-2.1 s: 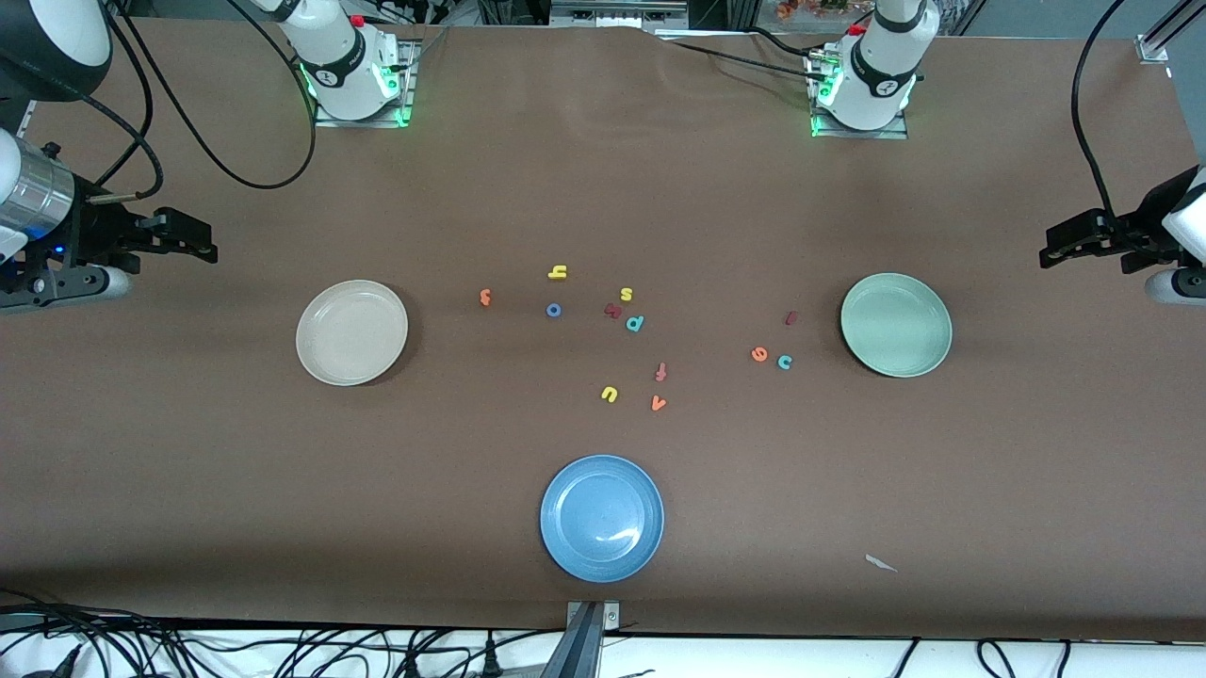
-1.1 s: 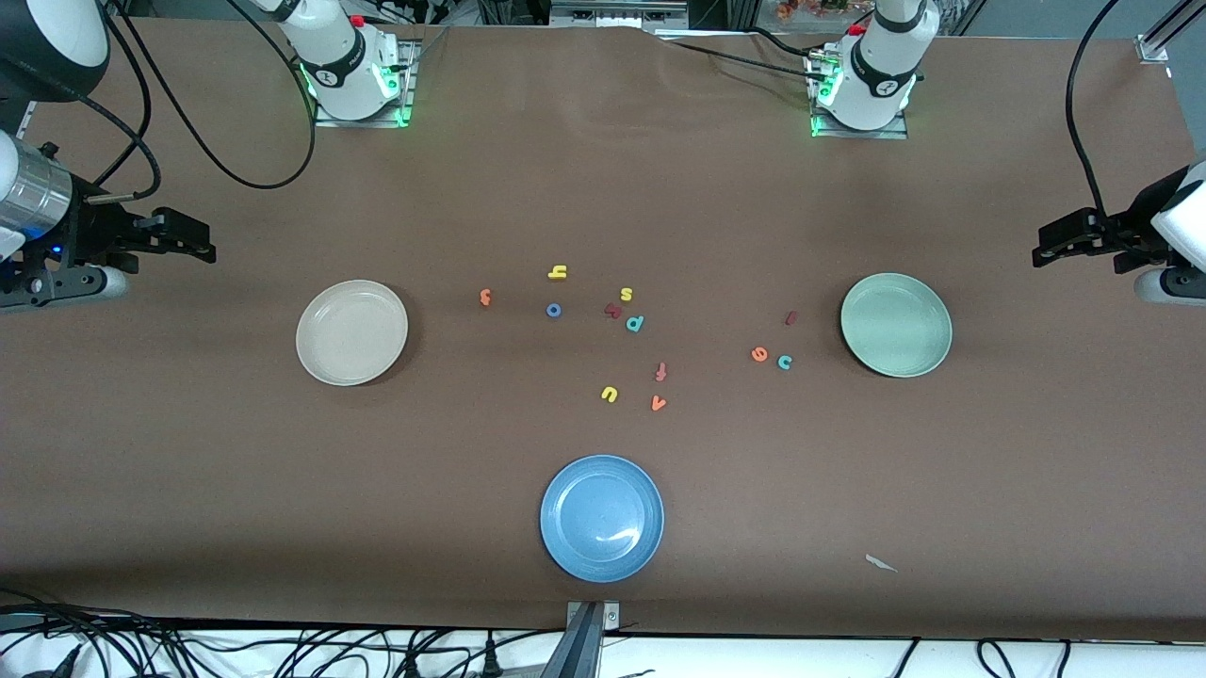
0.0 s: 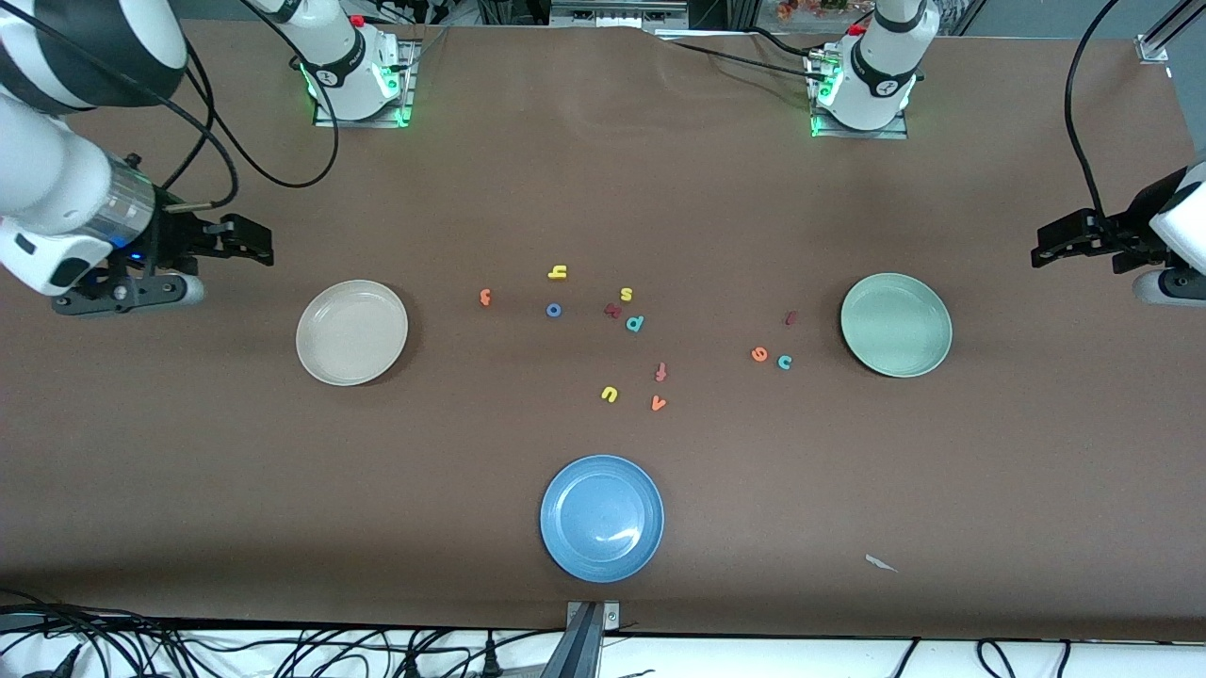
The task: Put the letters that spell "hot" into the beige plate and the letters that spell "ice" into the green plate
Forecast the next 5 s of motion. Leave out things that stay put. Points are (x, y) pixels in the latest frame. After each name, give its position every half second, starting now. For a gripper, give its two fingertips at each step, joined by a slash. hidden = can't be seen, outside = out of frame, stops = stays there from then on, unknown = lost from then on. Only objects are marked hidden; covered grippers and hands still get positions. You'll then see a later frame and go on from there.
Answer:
robot's left gripper: (1034, 259)/(1109, 265) (942, 281)/(1008, 282) (877, 292)/(937, 292) (822, 302)/(875, 301) (789, 305)/(835, 302) (784, 320)/(817, 317) (777, 320)/(805, 317) (775, 318)/(802, 315) (775, 317)/(799, 314) stops
robot's right gripper: (199, 267)/(268, 259) (220, 281)/(289, 274) (324, 310)/(386, 304) (403, 322)/(456, 314) (450, 319)/(499, 311) (457, 307)/(503, 300) (465, 299)/(506, 292) (477, 298)/(499, 294) (482, 298)/(492, 296) (399, 303)/(410, 301) (332, 315)/(345, 311)

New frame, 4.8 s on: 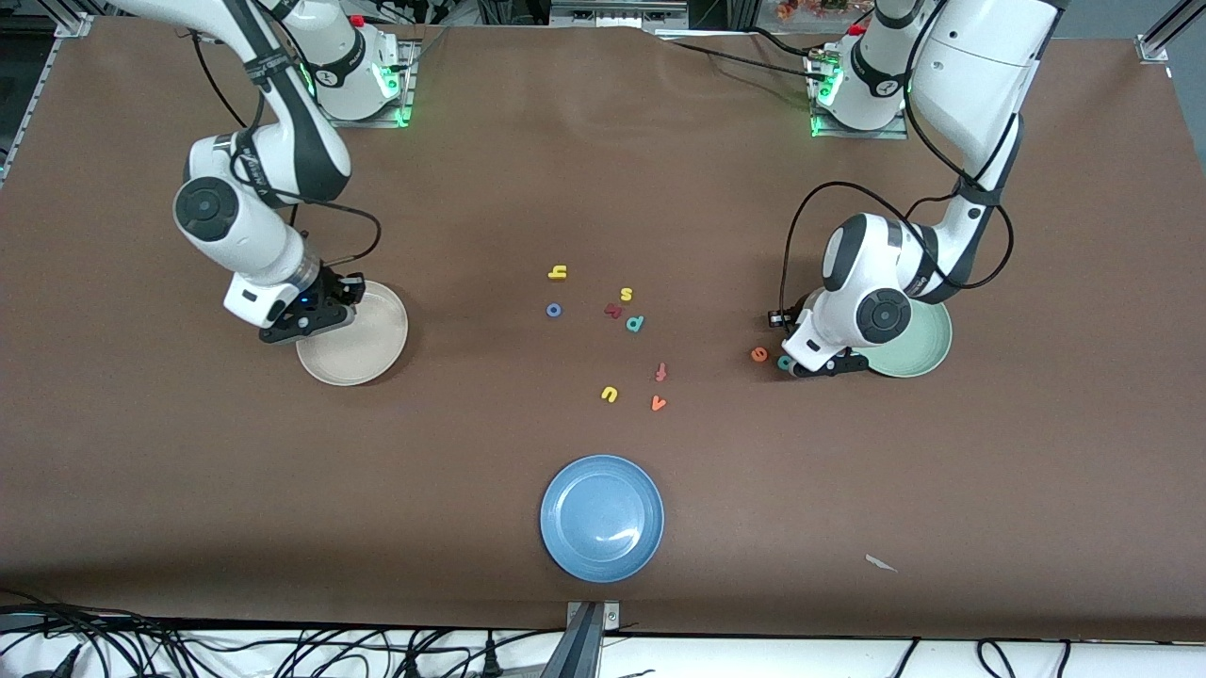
blue letter o: (554, 309) (554, 309) (554, 309) (554, 309) (554, 309) hidden hidden hidden hidden hidden (343, 333)
robot's left gripper: (783, 316)/(791, 315) (785, 316)/(790, 315) (812, 309)/(817, 308) (887, 306)/(893, 306) (878, 312)/(884, 312) (865, 315)/(890, 316) (857, 344)/(907, 337) (798, 359)/(836, 349) (782, 368)/(813, 357) (772, 372)/(800, 358) (767, 366)/(792, 353)
robot's right gripper: (341, 313)/(351, 310) (322, 317)/(356, 307) (355, 310)/(405, 299) (461, 289)/(510, 285) (507, 301)/(555, 302) (528, 303)/(574, 307) (541, 311)/(566, 313) (546, 313)/(560, 314) (466, 336)/(482, 335) (340, 332)/(356, 328) (325, 319)/(370, 308)

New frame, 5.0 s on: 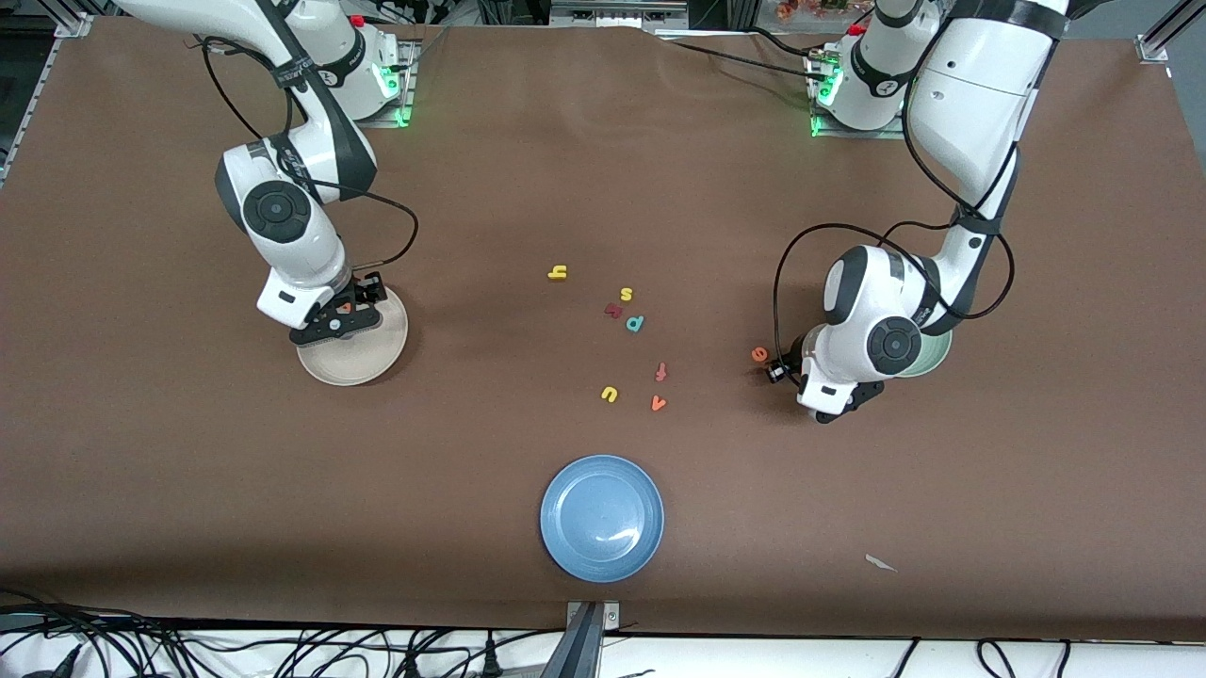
yellow letter h: (558, 273) (558, 273) (558, 273) (558, 273) hidden hidden hidden hidden hidden (371, 320) (371, 320)
robot's left gripper: (767, 367)/(792, 353) (768, 364)/(791, 352) (769, 364)/(788, 354) (769, 364)/(788, 354) (773, 366)/(791, 356) (776, 368)/(794, 357) (776, 367)/(791, 358) (776, 366)/(788, 360) (816, 360)/(829, 354) (899, 316)/(915, 315) (908, 314)/(921, 314)
robot's right gripper: (325, 319)/(368, 308) (397, 297)/(448, 289) (483, 271)/(532, 270) (518, 268)/(564, 269) (535, 270)/(581, 272) (539, 274)/(576, 275) (547, 280)/(565, 281) (508, 307)/(527, 307) (378, 326)/(399, 323) (343, 308)/(372, 305) (328, 294)/(383, 293)

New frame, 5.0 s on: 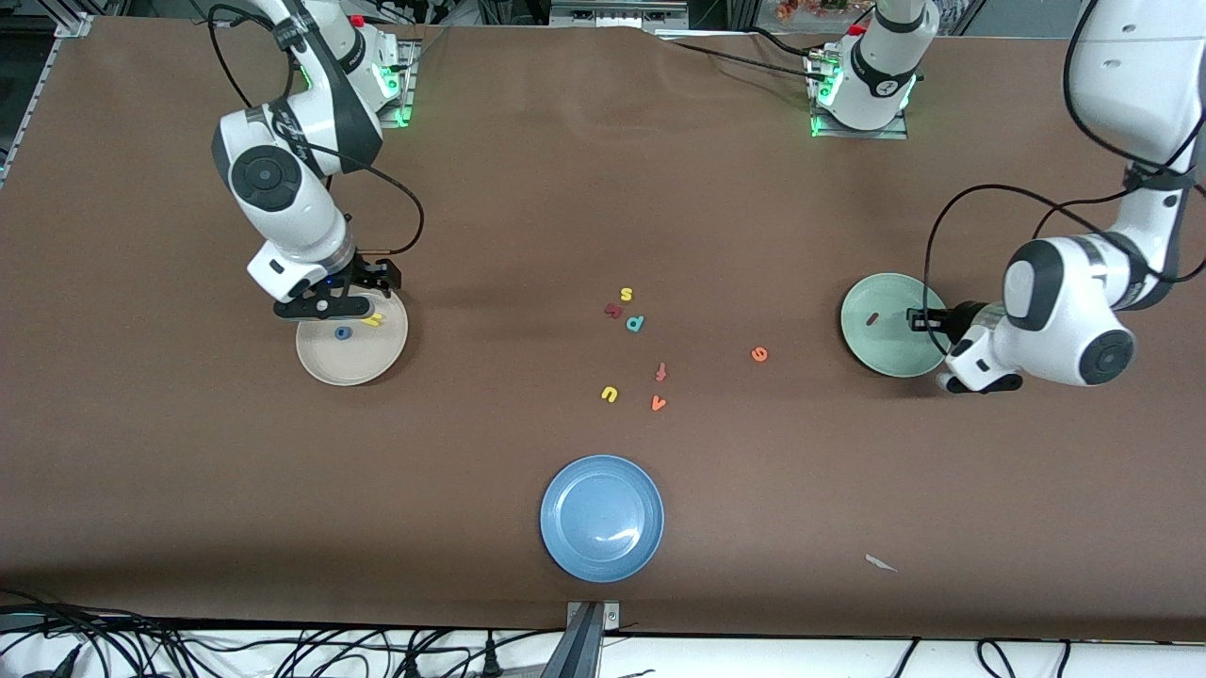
orange letter e: (759, 354) (759, 354) (759, 354) (759, 354) hidden hidden hidden hidden hidden hidden (904, 331)
robot's left gripper: (910, 314)/(924, 313) (892, 316)/(919, 316) (846, 338)/(893, 325) (764, 373)/(803, 348) (739, 367)/(768, 344) (740, 363)/(761, 346) (744, 360)/(756, 351) (751, 360)/(762, 352) (854, 321)/(869, 316) (913, 310)/(929, 309) (909, 330)/(941, 325)
robot's right gripper: (329, 295)/(384, 294) (294, 281)/(357, 278) (221, 267)/(288, 262) (179, 260)/(249, 252) (175, 255)/(246, 246) (137, 237)/(210, 232) (137, 239)/(210, 233) (141, 242)/(213, 237) (130, 246)/(204, 241) stops

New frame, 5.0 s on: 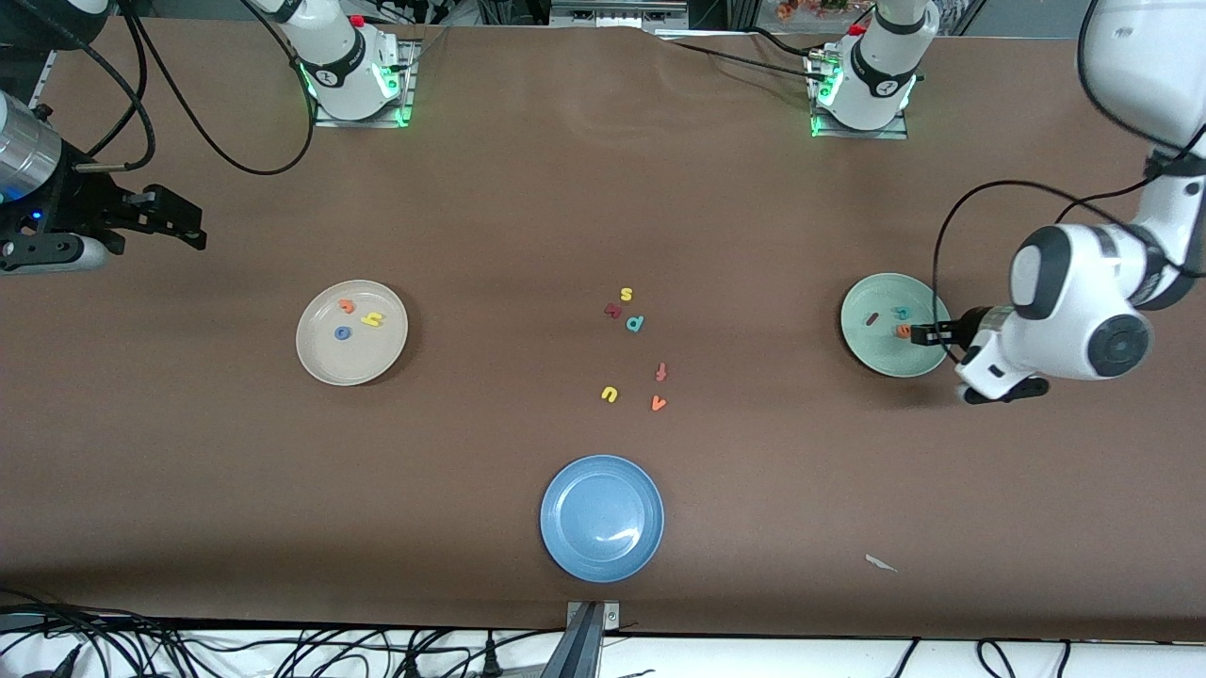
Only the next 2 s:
robot's left gripper: (913, 330)/(949, 325) (995, 306)/(1058, 297) (1050, 274)/(1124, 263) (1058, 258)/(1132, 251) (1068, 245)/(1140, 239)

